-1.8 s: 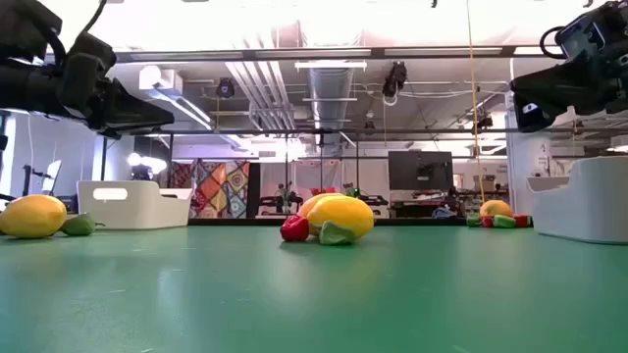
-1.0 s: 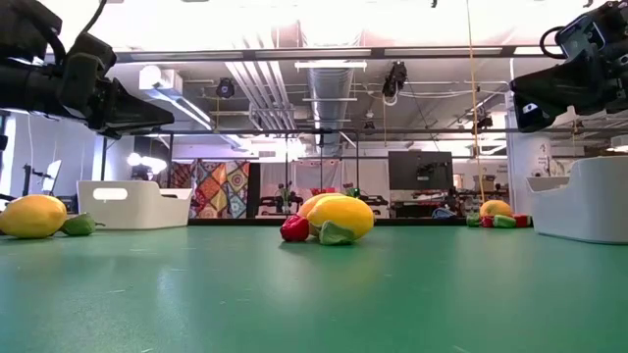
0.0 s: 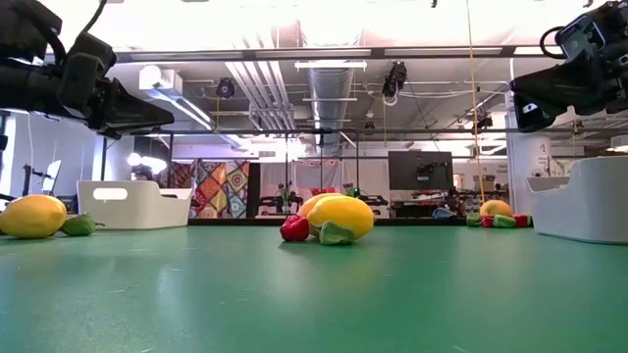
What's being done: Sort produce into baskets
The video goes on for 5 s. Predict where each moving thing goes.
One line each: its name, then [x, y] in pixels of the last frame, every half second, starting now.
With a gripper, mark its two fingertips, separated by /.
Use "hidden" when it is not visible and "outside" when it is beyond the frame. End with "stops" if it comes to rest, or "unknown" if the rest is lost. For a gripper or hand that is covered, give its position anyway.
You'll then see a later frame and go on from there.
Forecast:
yellow lemon: [341, 219] [341, 219] [341, 219] [341, 219] [341, 219] [341, 219] [341, 219] [343, 217] [349, 217] stops
robot's left gripper: [172, 119]/[172, 118] [172, 119]/[172, 118] [172, 120]/[172, 118] [173, 67]/[172, 62] [186, 7]/[183, 0] [275, 36]/[274, 12] [313, 149]/[324, 135] [317, 186]/[328, 189] [327, 214]/[339, 219] [323, 220]/[338, 222] [319, 211]/[335, 209]
robot's right gripper: [516, 101]/[516, 101] [516, 101]/[516, 101] [491, 114]/[491, 114] [491, 114]/[491, 114] [491, 114]/[491, 114] [491, 114]/[491, 114] [491, 114]/[491, 114] [491, 114]/[491, 114] [491, 114]/[491, 114] [491, 114]/[491, 114] [489, 102]/[489, 102]

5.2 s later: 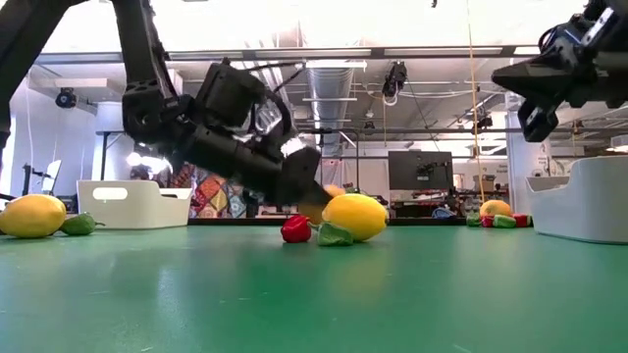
orange-yellow mango: [323, 204] [243, 147] [173, 169] [158, 190] hidden hidden hidden hidden hidden hidden hidden
green pepper: [335, 233] [335, 233] [335, 233] [335, 233] [335, 233] [335, 233] [335, 233] [335, 233] [335, 233] [263, 230] [234, 230]
red pepper: [296, 229] [296, 229] [296, 229] [296, 229] [296, 229] [296, 229] [296, 229] [296, 229] [296, 229] [266, 226] hidden
robot's left gripper: [318, 199]/[332, 197] [205, 131]/[220, 133] [156, 166]/[174, 170] [153, 190]/[172, 195] [141, 190]/[166, 199] [199, 123]/[224, 125] [274, 114]/[301, 99] [330, 157]/[354, 151] [360, 195]/[368, 204] [353, 224]/[358, 237] [353, 229]/[362, 238]
robot's right gripper: [496, 89]/[496, 89] [476, 58]/[476, 58] [435, 72]/[434, 75] [402, 88]/[397, 101] [405, 87]/[397, 102] [419, 107]/[408, 116] [473, 98]/[451, 108] [539, 125]/[492, 134] [565, 168]/[511, 173] stops

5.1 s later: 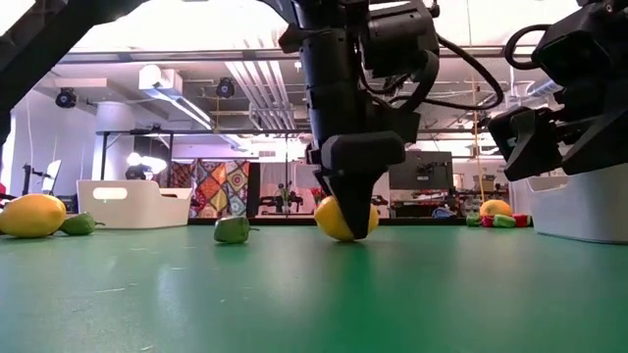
yellow lemon: [346, 218] [249, 149] [175, 164] [162, 187] [163, 195] hidden hidden hidden hidden hidden hidden
robot's left gripper: [349, 223]/[359, 231] [250, 142]/[261, 146] [154, 171]/[171, 177] [154, 193]/[173, 198] [154, 201]/[174, 207] [147, 189]/[173, 200] [166, 148]/[185, 148] [116, 150]/[111, 150] [21, 177]/outside [33, 203]/outside [45, 215]/[5, 219]
robot's right gripper: [564, 168]/[512, 175] [563, 172]/[518, 181] [537, 189]/[502, 190] [472, 157]/[449, 159] [485, 179]/[461, 179] [477, 168]/[455, 168] [474, 162]/[452, 163] [468, 149]/[446, 152] stops

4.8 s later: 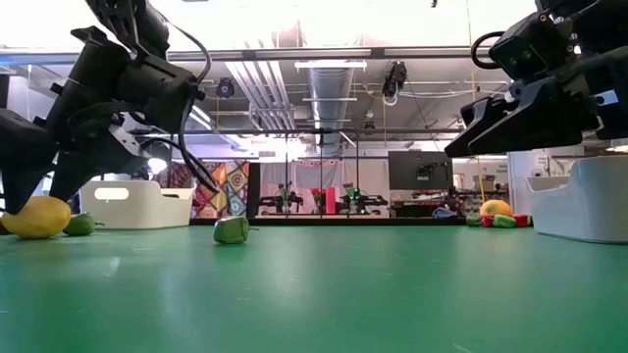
yellow lemon: [35, 217] [40, 217] [24, 209] [129, 141] [126, 162] [122, 182] [118, 203] hidden hidden hidden hidden
robot's left gripper: [48, 212]/[10, 215] [45, 229]/[1, 235] [40, 215]/[15, 216] [143, 144]/[141, 148] [135, 171]/[148, 178] [125, 187]/[142, 196] [127, 182]/[149, 193] [184, 120]/[203, 126] [213, 22]/[229, 15] [295, 14]/outside [377, 69]/[400, 59]
robot's right gripper: [468, 150]/[446, 153] [468, 151]/[447, 154] [468, 151]/[447, 154] [471, 156]/[449, 159] [481, 175]/[459, 176] [488, 187]/[466, 187] [493, 187]/[469, 188] [487, 178]/[463, 179] [532, 99]/[496, 110] outside outside

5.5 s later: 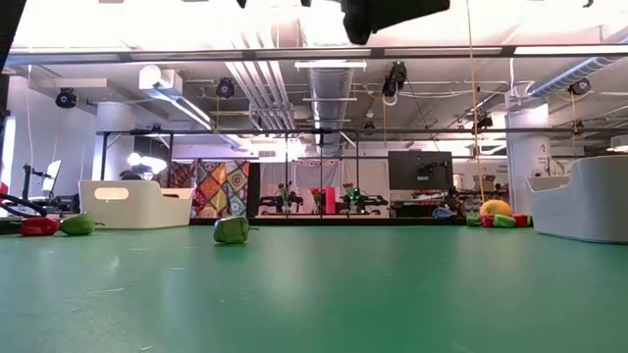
yellow lemon: hidden hidden hidden hidden hidden hidden [268, 217] [264, 217] [257, 218] [242, 193] [207, 133]
green pepper: [232, 230] [232, 230] [232, 230] [232, 230] [227, 230] [222, 230] [216, 230] [210, 230] [205, 230] [196, 230] [175, 230]
robot's left gripper: outside outside outside outside outside outside outside [261, 121]/[265, 106] [265, 178]/[259, 175] [265, 244]/[265, 256] [238, 178]/[238, 177]
robot's right gripper: outside outside outside outside [327, 187]/[353, 201] [269, 235]/[298, 240] [333, 145]/[354, 150] [421, 98]/[423, 110] [397, 125]/[397, 132] [371, 105]/[374, 113] [378, 122]/[380, 125]

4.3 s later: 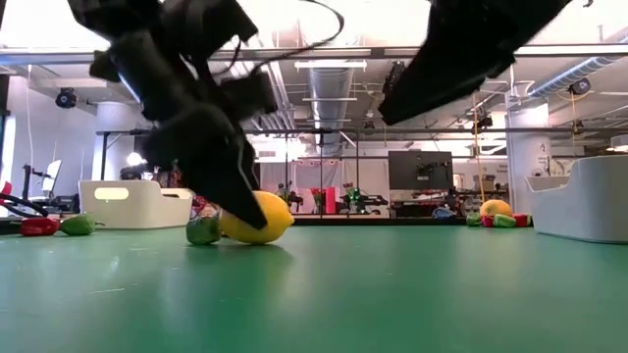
yellow lemon: [256, 218] [221, 157] [186, 96] [140, 146] [139, 187] hidden hidden hidden hidden hidden hidden
green pepper: [204, 230] [183, 230] [162, 229] stops
robot's left gripper: [269, 219]/[264, 228] [253, 244]/[254, 250] [186, 115]/[196, 115] [133, 159]/[151, 164] [128, 201]/[147, 207] [125, 202]/[151, 211] [155, 134]/[177, 137] [214, 41]/[218, 25] [201, 4]/outside outside outside
robot's right gripper: [380, 113]/[383, 122] [377, 115]/[378, 120] [365, 157]/[368, 154] [335, 150]/[338, 152] [366, 173]/[359, 175] [369, 180]/[364, 181] [358, 165]/[353, 167] [376, 167]/[377, 167] [459, 160]/[460, 160] [475, 182]/[481, 180] [481, 196]/[510, 188]

